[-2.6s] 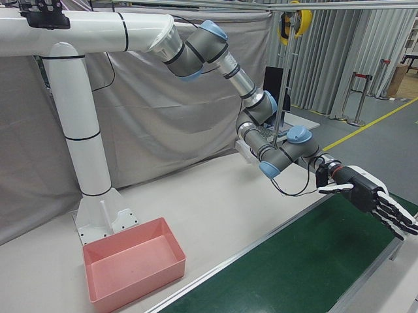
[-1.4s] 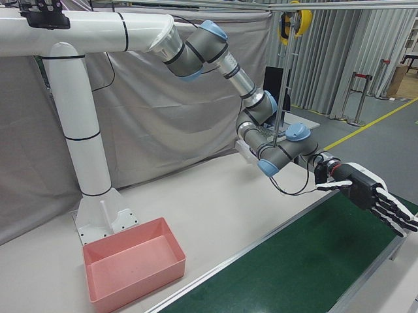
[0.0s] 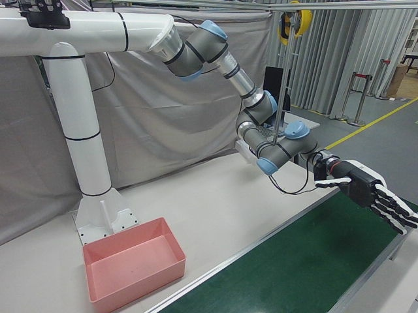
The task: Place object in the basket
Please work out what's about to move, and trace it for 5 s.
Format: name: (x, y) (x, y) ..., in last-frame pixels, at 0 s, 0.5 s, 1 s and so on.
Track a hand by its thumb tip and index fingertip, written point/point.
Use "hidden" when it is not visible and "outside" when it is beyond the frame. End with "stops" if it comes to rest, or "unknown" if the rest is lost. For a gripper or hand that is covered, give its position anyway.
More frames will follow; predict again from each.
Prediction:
five-fingered robot hand: (315, 184)/(417, 222) (315, 184)/(417, 223) (315, 184)/(417, 223) (315, 184)/(417, 223) (315, 184)/(417, 222) (315, 184)/(417, 222) (315, 184)/(417, 223) (315, 185)/(417, 224) (315, 186)/(417, 226) (316, 188)/(417, 228) (317, 191)/(417, 231)

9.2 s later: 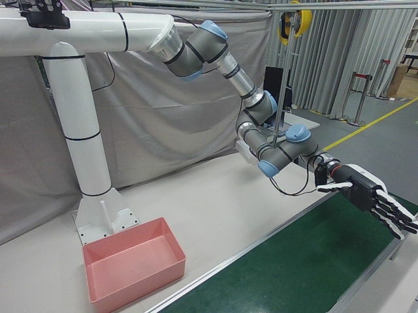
orange drink bottle with yellow cap: hidden hidden hidden hidden (172, 310) (180, 308) (191, 306) (201, 303) (211, 300) (219, 297) (227, 294)
five-fingered robot hand: (317, 188)/(417, 228) (316, 189)/(417, 229) (316, 189)/(417, 230) (314, 189)/(416, 231) (311, 190)/(415, 231) (293, 202)/(396, 259) (277, 211)/(377, 278) (264, 219)/(360, 292) (253, 227)/(344, 302) (246, 233)/(331, 307) (238, 239)/(317, 311)

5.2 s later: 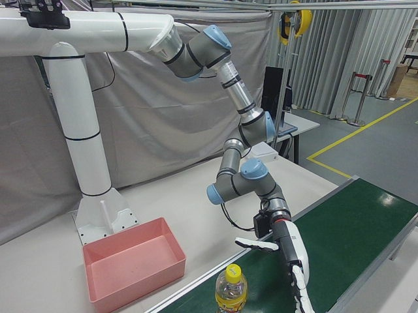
orange drink bottle with yellow cap: (231, 293) (238, 290) (245, 288) (252, 286) (257, 284) (255, 273) (230, 262) (206, 251) (186, 243) (166, 235) (156, 230)
five-fingered robot hand: (235, 241)/(312, 312) (233, 244)/(308, 312) (230, 247)/(305, 312) (228, 250)/(301, 312) (225, 246)/(285, 312) (222, 236)/(253, 297) (202, 226)/(226, 284) (182, 216)/(199, 271) (167, 209)/(177, 260) (152, 202)/(155, 249) (143, 199)/(143, 243)

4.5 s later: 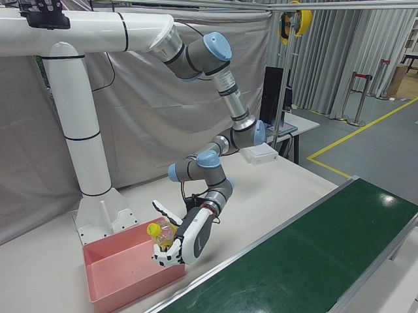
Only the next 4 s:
orange drink bottle with yellow cap: (167, 235) (156, 230) (146, 226) (146, 230) (152, 239) (150, 237) stops
five-fingered robot hand: (153, 202)/(155, 249) (144, 199)/(144, 244) (134, 196)/(132, 238) (129, 194)/(120, 241) (126, 193)/(111, 247) (125, 188)/(111, 241) (135, 185)/(133, 237) (176, 186)/(208, 236) (217, 186)/(284, 236)

